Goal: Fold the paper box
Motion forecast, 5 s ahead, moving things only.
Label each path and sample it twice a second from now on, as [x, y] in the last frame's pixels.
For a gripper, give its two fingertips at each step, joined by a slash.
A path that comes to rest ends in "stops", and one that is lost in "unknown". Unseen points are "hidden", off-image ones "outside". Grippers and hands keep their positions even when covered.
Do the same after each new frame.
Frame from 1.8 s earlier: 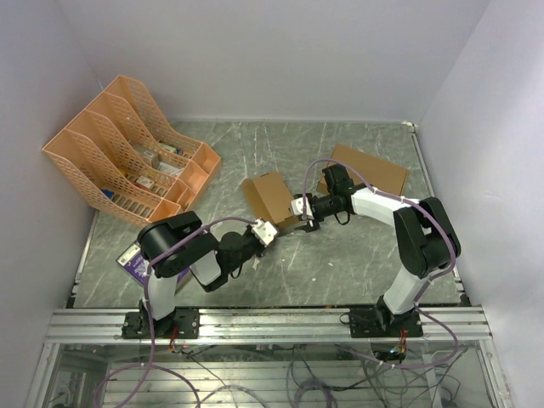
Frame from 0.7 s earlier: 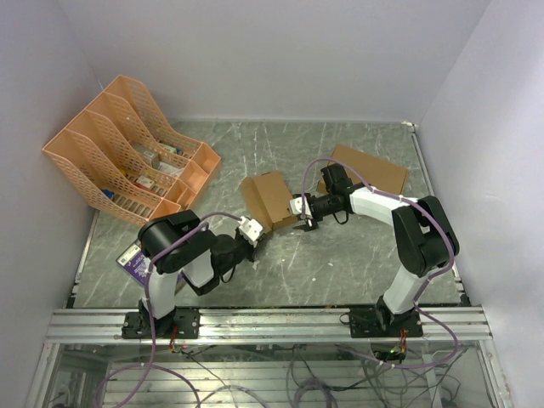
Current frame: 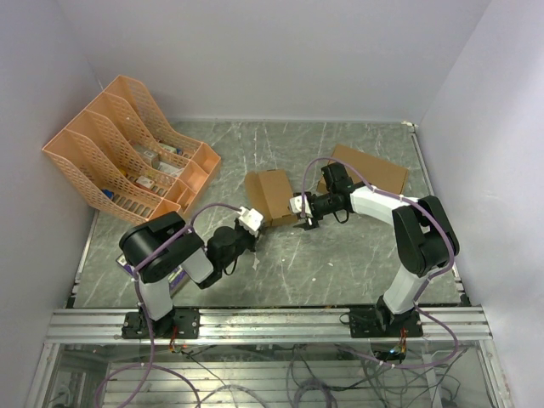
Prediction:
small brown paper box with flap: [271, 198] [271, 198] [269, 198] [271, 197] [274, 196] [273, 196] [273, 196] [274, 196] [275, 196] [274, 201] [280, 207]
robot's left gripper: [264, 223]/[264, 223] [265, 224]/[265, 224] [264, 224]/[264, 224] [266, 222]/[266, 222] [270, 217]/[270, 217] [268, 207]/[271, 210] [243, 203]/[243, 203] [258, 219]/[258, 219] [262, 223]/[262, 223] [235, 208]/[248, 210] [252, 168]/[261, 169]
robot's right gripper: [293, 227]/[288, 209] [293, 226]/[288, 209] [292, 226]/[287, 209] [291, 225]/[286, 208] [292, 224]/[287, 207] [291, 224]/[286, 207] [291, 224]/[286, 207] [291, 224]/[286, 207] [291, 225]/[286, 207] [296, 231]/[289, 215] [307, 226]/[304, 220]

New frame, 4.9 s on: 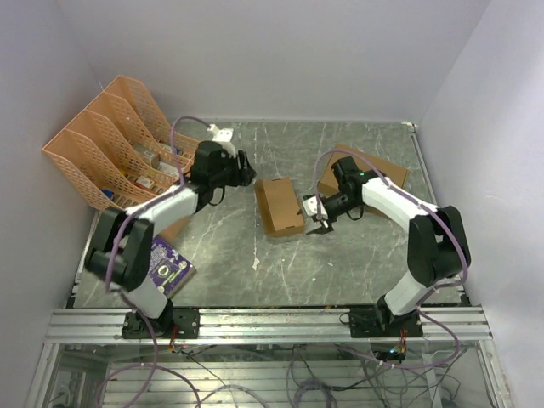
small brown paper box with flap: [280, 207] [280, 207] [280, 203] [278, 197] [276, 196] [276, 199] [283, 207] [286, 211] [285, 212] [282, 211] [277, 209]
robot's left gripper: [241, 172]/[255, 174] [266, 170]/[266, 170] [259, 193]/[260, 193] [268, 209]/[271, 210] [238, 173]/[244, 172] [248, 184]/[251, 184] [257, 219]/[261, 220] [260, 229]/[266, 230] [239, 197]/[252, 196] [253, 200]/[263, 200] [254, 211]/[264, 212]
robot's right gripper: [306, 233]/[298, 215] [309, 240]/[308, 239] [305, 223]/[304, 221] [311, 205]/[310, 201] [313, 198]/[313, 197] [308, 198]/[308, 198] [301, 185]/[301, 184] [289, 174]/[291, 166] [304, 204]/[304, 201] [306, 209]/[306, 208] [292, 197]/[292, 196]

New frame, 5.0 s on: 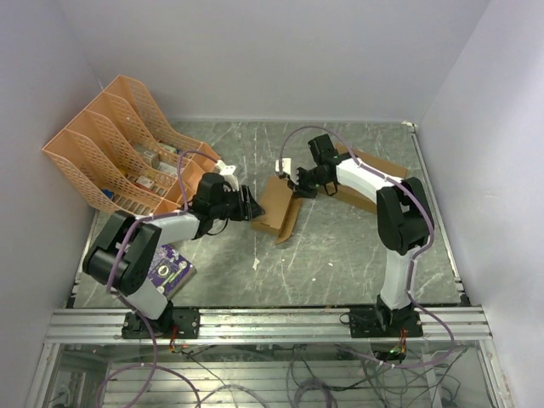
robot's left gripper: [254, 211]/[264, 212] [241, 205]/[253, 207] [235, 206]/[252, 209] [235, 209]/[252, 210] [234, 213]/[251, 212] [236, 216]/[253, 214] [241, 213]/[256, 211] [243, 215]/[257, 213] stops
robot's right gripper: [293, 197]/[293, 196] [299, 224]/[294, 209] [291, 252]/[285, 240] [284, 248]/[279, 238] [283, 245]/[281, 239] [281, 241]/[280, 238] [280, 239]/[279, 238] [282, 237]/[281, 236] [286, 234]/[286, 232] [289, 230]/[289, 229] [290, 229]/[290, 228]

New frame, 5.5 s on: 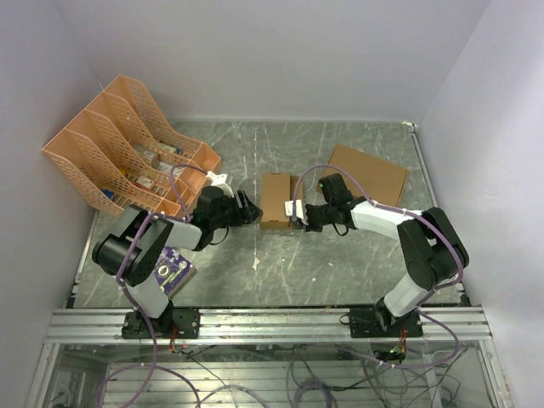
robot's left gripper: [247, 213]/[261, 211] [247, 213]/[260, 211] [247, 212]/[261, 211] [248, 212]/[262, 210] [248, 212]/[262, 210] [249, 211]/[263, 209] [251, 209]/[265, 208] [252, 209]/[267, 209] [242, 196]/[254, 195] [241, 219]/[241, 219] [247, 225]/[247, 225]
robot's right gripper: [293, 227]/[293, 226] [294, 227]/[294, 226] [297, 225]/[297, 224] [297, 225]/[297, 224] [297, 224]/[298, 223] [297, 223]/[297, 222] [289, 220]/[290, 219] [289, 224]/[289, 217] [308, 195]/[309, 193] [289, 167]/[289, 165] [290, 185]/[290, 184]

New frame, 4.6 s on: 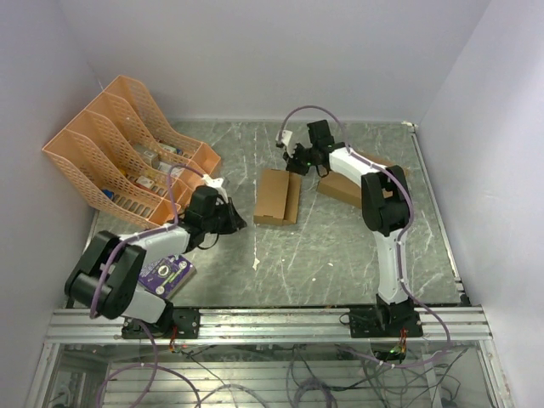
small brown paper box with flap: [277, 197] [274, 207] [271, 216] stops
robot's left gripper: [245, 224]/[245, 224] [243, 224]/[243, 224] [231, 209]/[233, 209] [224, 199]/[239, 199] [221, 216]/[239, 209] [225, 217]/[241, 209] [227, 219]/[242, 212] [234, 220]/[247, 214] [224, 200]/[243, 199] [238, 194]/[255, 197] [241, 195]/[258, 199]
robot's right gripper: [286, 170]/[287, 169] [293, 190]/[293, 188] [303, 203]/[305, 199] [314, 222]/[325, 215] [307, 221]/[315, 219] [305, 217]/[313, 216] [303, 224]/[307, 223] [304, 223]/[305, 223] [304, 218]/[306, 217] stops

